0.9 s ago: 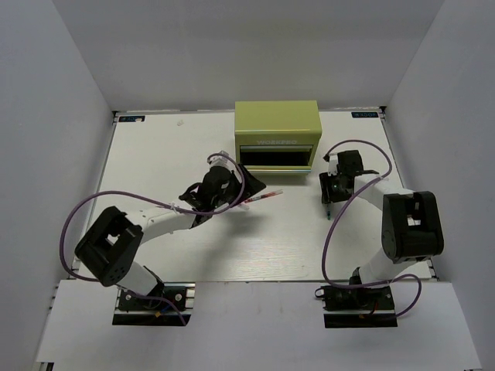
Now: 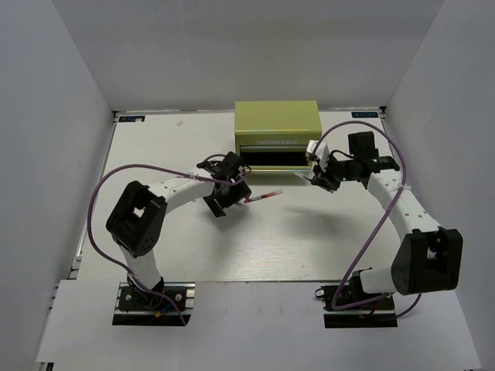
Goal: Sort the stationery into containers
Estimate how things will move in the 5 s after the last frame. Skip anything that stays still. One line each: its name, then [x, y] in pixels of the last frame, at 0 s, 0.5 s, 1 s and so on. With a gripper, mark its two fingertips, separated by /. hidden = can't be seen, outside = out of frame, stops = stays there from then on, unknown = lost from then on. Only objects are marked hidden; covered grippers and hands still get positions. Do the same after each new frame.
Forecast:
green pen: [312, 180] [291, 153] hidden hidden hidden hidden hidden hidden hidden hidden hidden
dark pen with clear cap: [234, 201] [234, 201] [234, 201] [231, 204] [235, 198] [248, 176] [256, 164] hidden hidden hidden hidden
robot's left gripper: [225, 213]/[245, 200] [221, 214]/[238, 198] [222, 212]/[234, 199] [227, 207]/[232, 202] [231, 203]/[232, 202] [252, 182]/[253, 182] [260, 157]/[261, 158] [260, 161]/[260, 162] [263, 155]/[263, 156] [261, 148]/[270, 170] [234, 149]/[254, 168]
robot's right gripper: [311, 181]/[312, 180] [291, 152]/[291, 150] [283, 161]/[282, 146] [287, 177]/[288, 162] [287, 193]/[291, 168] [291, 195]/[297, 171] [294, 198]/[303, 175] [298, 199]/[307, 177] [298, 200]/[308, 178] [296, 203]/[304, 179] [291, 211]/[290, 193]

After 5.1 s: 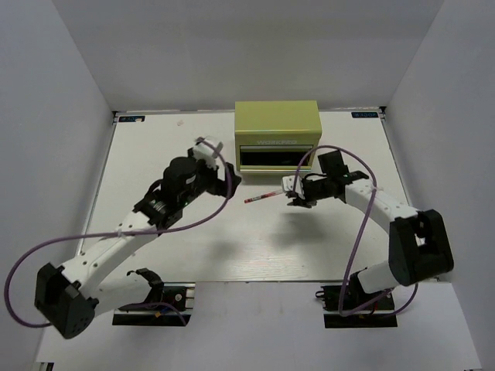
red pen: [264, 196] [264, 196] [264, 196] [267, 208] [270, 198] [270, 161] [269, 161] hidden hidden hidden hidden
robot's left gripper: [217, 167]/[240, 177] [196, 209]/[216, 204] [195, 215]/[214, 208] [195, 216]/[214, 208] [197, 215]/[216, 208] [199, 214]/[218, 207] [199, 215]/[217, 207] [198, 214]/[217, 207] [198, 215]/[216, 208] [199, 216]/[218, 208] [204, 210]/[223, 205]
robot's right gripper: [287, 204]/[285, 195] [271, 199]/[268, 191] [271, 199]/[267, 187] [275, 212]/[273, 209] [272, 192]/[271, 190] [278, 160]/[278, 158] [276, 160]/[277, 157] [268, 176]/[268, 176] [274, 169]/[274, 169] [275, 165]/[275, 161] [275, 161]/[291, 141]

